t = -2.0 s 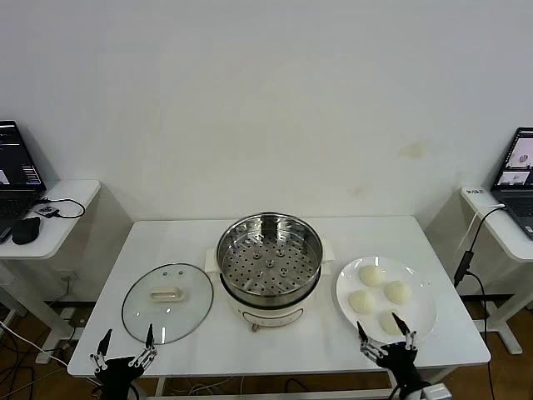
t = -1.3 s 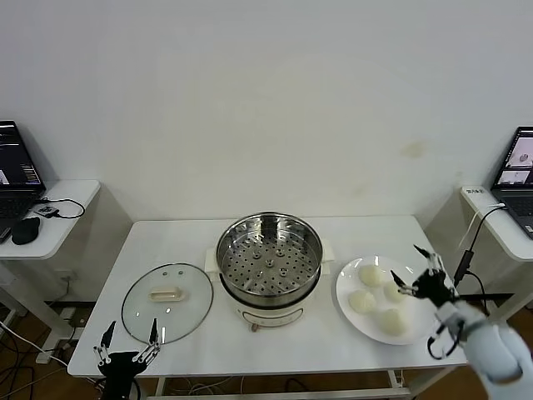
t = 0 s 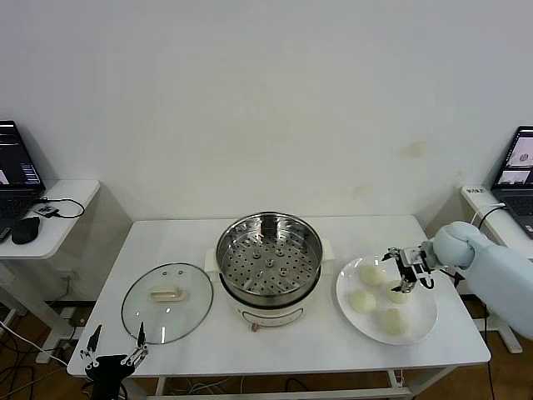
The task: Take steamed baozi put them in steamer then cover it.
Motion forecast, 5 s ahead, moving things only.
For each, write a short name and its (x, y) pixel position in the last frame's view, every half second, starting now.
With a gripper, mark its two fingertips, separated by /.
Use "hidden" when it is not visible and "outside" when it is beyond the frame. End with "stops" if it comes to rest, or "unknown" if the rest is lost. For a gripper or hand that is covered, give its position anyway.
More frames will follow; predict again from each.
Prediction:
white baozi: (372, 275) (372, 275) (372, 275) (372, 275) (372, 258) (348, 209) (298, 206) (269, 227) (264, 236) stops
robot's left gripper: (99, 326)/(140, 323) (94, 325)/(136, 322) (94, 326)/(136, 323) (94, 325)/(136, 322) (96, 322)/(138, 320) (97, 318)/(138, 316) (92, 317)/(133, 315) stops
robot's right gripper: (382, 263)/(390, 291) (372, 263)/(379, 290) (372, 266)/(378, 289) (372, 267)/(377, 286) (370, 237)/(375, 258) (333, 191)/(340, 214) (277, 202)/(290, 222) (260, 226)/(278, 240) (256, 231)/(276, 242) (261, 214)/(285, 231) (331, 215)/(348, 243)

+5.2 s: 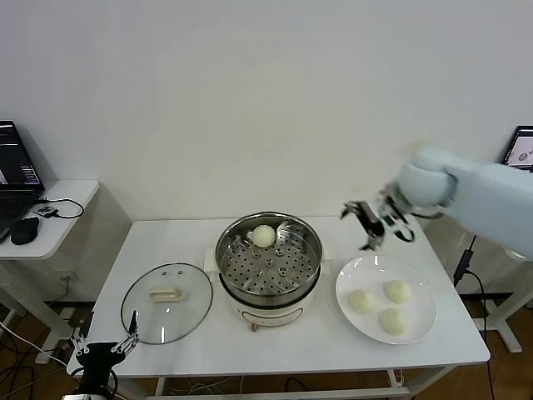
white baozi: (362, 301) (362, 301) (362, 301) (362, 301) (363, 299) (357, 287) (319, 271) (282, 256) (250, 245) (242, 254) (238, 257)
robot's left gripper: (91, 312)/(132, 311) (88, 311)/(130, 310) (84, 314)/(126, 312) (83, 315)/(125, 313) (83, 316)/(125, 314) (84, 313)/(126, 312) (86, 309)/(128, 308) (81, 309)/(124, 307) stops
robot's right gripper: (356, 231)/(371, 262) (372, 266)/(384, 297) (369, 284)/(380, 314) (359, 288)/(369, 317) (358, 291)/(365, 312) (367, 270)/(373, 292) (339, 219)/(343, 242) (276, 220)/(279, 243) (244, 243)/(247, 265) (239, 242)/(244, 270) (278, 224)/(288, 253)

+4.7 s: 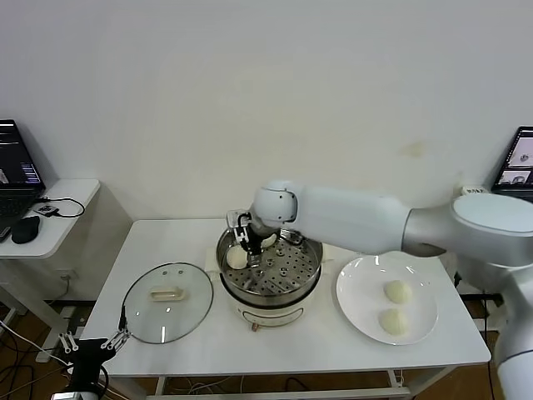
white baozi: (393, 322) (393, 322) (393, 322) (393, 322) (393, 322) (393, 321) (392, 311) (386, 275) (353, 230) (318, 247) (283, 264)
robot's left gripper: (79, 309)/(122, 306) (84, 307)/(127, 305) (93, 312)/(135, 311) (94, 318)/(135, 317) (89, 319)/(131, 318) (87, 320)/(129, 318) (87, 319)/(129, 317) (88, 314)/(130, 313) (88, 313)/(131, 312) (82, 315)/(125, 313) (78, 315)/(122, 312)
robot's right gripper: (246, 237)/(252, 267) (311, 226)/(323, 257) (382, 261)/(396, 293) (396, 296)/(410, 328) (392, 306)/(405, 337) (389, 308)/(400, 336) (391, 306)/(399, 328) (385, 259)/(391, 282) (337, 212)/(344, 237) (279, 236)/(293, 257) (254, 264)/(275, 280)

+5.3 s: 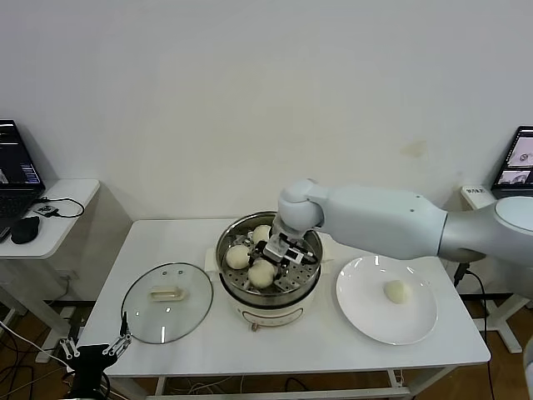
white baozi: (398, 292) (398, 292) (398, 292) (398, 292) (398, 292) (398, 292) (397, 290) (398, 287) (394, 274) (375, 248) (356, 223)
robot's left gripper: (80, 315)/(123, 312) (81, 315)/(124, 312) (83, 310)/(126, 309) (91, 310)/(133, 310) (88, 315)/(131, 315) (79, 317)/(123, 316) (78, 318)/(121, 316) (78, 319)/(121, 317) (79, 318)/(122, 316) (82, 316)/(125, 314) (83, 313)/(126, 311)
robot's right gripper: (252, 270)/(274, 284) (253, 259)/(281, 277) (306, 227)/(326, 255) (383, 245)/(394, 276) (407, 268)/(415, 298) (401, 274)/(408, 303) (392, 278)/(397, 303) (394, 280)/(399, 301) (399, 276)/(403, 294) (392, 255)/(396, 273) (348, 216)/(353, 235)

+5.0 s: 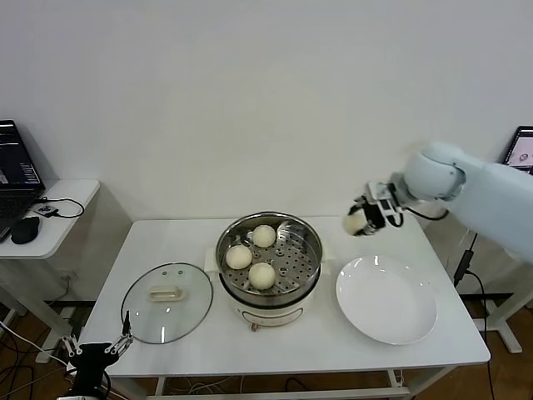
white baozi: (356, 223) (303, 224) (291, 248) (289, 253) stops
robot's left gripper: (83, 313)/(126, 311) (79, 311)/(122, 309) (75, 311)/(118, 308) (76, 311)/(119, 308) (77, 308)/(120, 306) (80, 306)/(122, 304) (77, 299)/(120, 300) (106, 286)/(132, 302) (144, 286)/(156, 305) (155, 278)/(164, 297) (159, 269)/(167, 289)
robot's right gripper: (348, 216)/(353, 235) (299, 218)/(305, 238) (288, 242)/(292, 260) (284, 244)/(289, 265) (287, 225)/(291, 255) (310, 207)/(300, 240) (348, 192)/(319, 216) (449, 259)/(410, 264) (481, 291)/(438, 290) (486, 306)/(442, 303) (484, 315)/(441, 311)

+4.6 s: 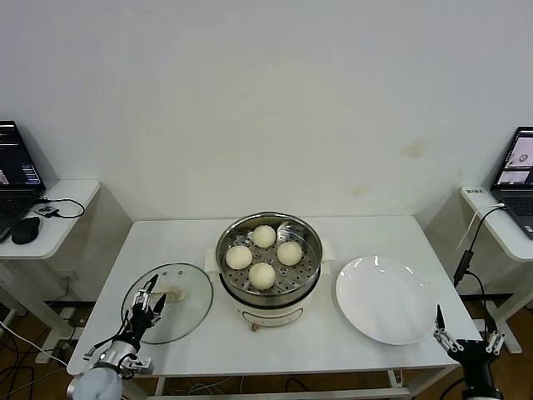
glass lid with cream handle: (167, 303) (167, 303) (167, 300) (167, 300) (167, 300) (165, 300) (156, 293) (121, 277) (164, 260) (208, 247) (248, 249)
robot's left gripper: (156, 276)/(165, 295) (159, 268)/(166, 287) (158, 264)/(165, 284) (158, 261)/(164, 282) (161, 257)/(168, 278) (164, 266)/(167, 275) (157, 266)/(158, 267) (119, 248)/(120, 250) (135, 220)/(137, 222) (200, 211)/(201, 213) (245, 212)/(246, 215)
robot's right gripper: (487, 309)/(443, 306) (483, 315)/(440, 312) (475, 320)/(433, 317) (467, 324)/(426, 321) (465, 327)/(425, 324) (462, 327)/(421, 324) (458, 324)/(418, 322) (455, 322)/(415, 321) (450, 320)/(411, 319) (444, 321)/(404, 321) (436, 321)/(397, 322)

